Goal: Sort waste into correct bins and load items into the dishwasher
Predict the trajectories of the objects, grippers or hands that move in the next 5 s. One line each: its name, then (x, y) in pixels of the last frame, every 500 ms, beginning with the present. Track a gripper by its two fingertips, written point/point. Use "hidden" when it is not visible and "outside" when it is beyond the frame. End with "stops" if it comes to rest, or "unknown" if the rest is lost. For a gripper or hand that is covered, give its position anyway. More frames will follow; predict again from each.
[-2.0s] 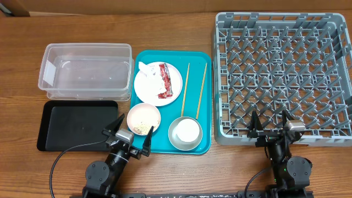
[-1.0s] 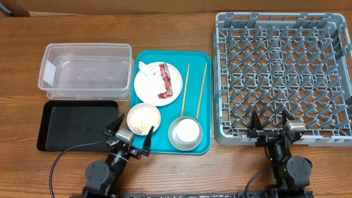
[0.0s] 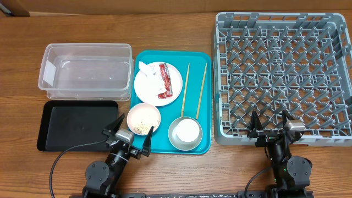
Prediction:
white cup: (188, 130) (188, 130) (188, 130) (188, 130) (188, 128) (183, 103) (185, 94) (194, 90) (246, 103) (238, 121) (233, 124)
robot's left gripper: (125, 116)/(152, 127) (128, 112)/(156, 128) (128, 107)/(156, 121) (163, 115)/(185, 121) (180, 125)/(181, 126) (172, 99)/(172, 99) (176, 90)/(176, 90) (175, 94)/(179, 93) (148, 99)/(163, 98) (144, 101)/(160, 100) (147, 107)/(165, 109)
robot's right gripper: (254, 111)/(282, 110) (242, 116)/(268, 108) (247, 107)/(272, 105) (238, 95)/(262, 98) (237, 96)/(260, 99) (233, 97)/(255, 99) (194, 107)/(204, 88) (192, 103)/(198, 93) (243, 112)/(261, 116) (232, 119)/(256, 126) (227, 83)/(254, 91)

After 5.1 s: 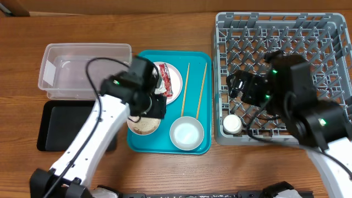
pink bowl: (144, 119) (144, 119) (144, 119) (144, 119) (114, 114) (105, 114) (101, 110) (105, 108) (113, 108) (130, 111) (144, 120)
leftover rice: (144, 124) (144, 124) (144, 124) (144, 124) (110, 120) (98, 132) (98, 131) stops
robot's left gripper: (149, 111)/(165, 112) (152, 124)/(161, 124) (156, 116)/(165, 116) (160, 122)/(160, 122) (124, 106)/(124, 106) (102, 105)/(102, 105) (99, 102)/(99, 102) (106, 99)/(106, 99) (107, 101)/(107, 101) (144, 111)/(144, 111) (154, 124)/(163, 124)
robot's right gripper: (228, 80)/(256, 88) (226, 83)/(253, 89) (225, 83)/(252, 89) (224, 85)/(251, 91) (224, 86)/(252, 92) (224, 86)/(252, 92) (224, 86)/(252, 92) (224, 86)/(252, 93) (224, 88)/(252, 94) (221, 85)/(248, 89) (216, 89)/(242, 89)

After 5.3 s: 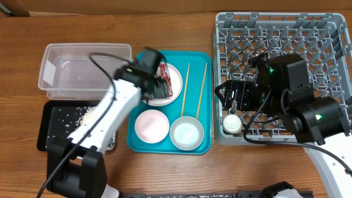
crumpled white napkin: hidden (152, 78) (147, 84) (109, 78) (99, 77) (100, 77) (100, 77) hidden hidden (100, 77) (100, 77)
red wrapper: (165, 81) (165, 81) (162, 87) (161, 87) (161, 87) (123, 82) (80, 79) (68, 80) stops
robot's left gripper: (143, 96)/(163, 92) (146, 83)/(159, 81) (146, 77)/(146, 77) (104, 63)/(117, 58) (159, 81)/(170, 82) (149, 74)/(149, 74) (105, 64)/(116, 62) (104, 80)/(139, 81) (116, 76)/(152, 79) (111, 66)/(147, 77) (105, 105)/(138, 114)

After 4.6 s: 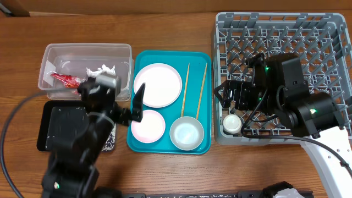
grey bowl: (186, 133) (186, 133) (186, 133) (186, 133) (186, 133) (186, 133) (187, 132) (232, 73) (299, 59) (289, 71) (278, 74)
robot's left gripper: (106, 76)/(141, 86) (108, 108)/(139, 117) (116, 115)/(144, 123) stops
robot's right gripper: (216, 92)/(242, 94) (216, 92)/(242, 94) (216, 92)/(242, 94) (216, 92)/(242, 94) (202, 98)/(226, 96) (188, 120)/(202, 115) (200, 126)/(200, 126) (244, 77)/(244, 77) (309, 71)/(309, 71) (298, 82)/(298, 82) (289, 85)/(289, 85)

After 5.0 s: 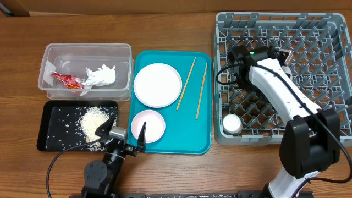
pink bowl: (148, 126) (148, 126) (148, 126) (148, 126) (148, 126) (167, 110) (243, 60) (329, 59) (326, 73) (317, 75) (322, 76)
grey bowl: (278, 74) (282, 70) (278, 75) (264, 83) (259, 86) (259, 86) hidden (259, 86) stops
robot's right gripper: (289, 85)/(289, 85) (295, 76)/(295, 76) (283, 88)/(289, 89) (225, 85)/(247, 89) (157, 117)/(174, 116) (180, 128)/(180, 128) (276, 66)/(276, 66) (346, 79)/(346, 79) (328, 86)/(328, 86) (327, 81)/(327, 81) (325, 84)/(325, 84)

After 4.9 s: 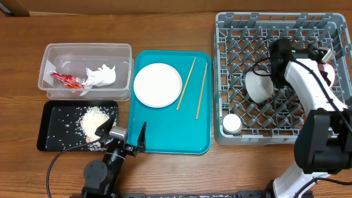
pink bowl: (322, 76) hidden (289, 86) stops
wooden chopstick: (201, 91) (201, 91) (201, 91) (201, 91) (200, 94) (206, 78) (227, 75) (227, 79) (228, 83) stops
robot's right gripper: (329, 85)/(330, 85) (294, 87)/(309, 91) (196, 81)/(211, 83) (194, 92)/(205, 93) (200, 102)/(201, 102) (210, 70)/(210, 70) (220, 74)/(232, 73) (184, 67)/(196, 68) (192, 78)/(198, 79) (187, 80)/(196, 82) (190, 82)/(191, 82)

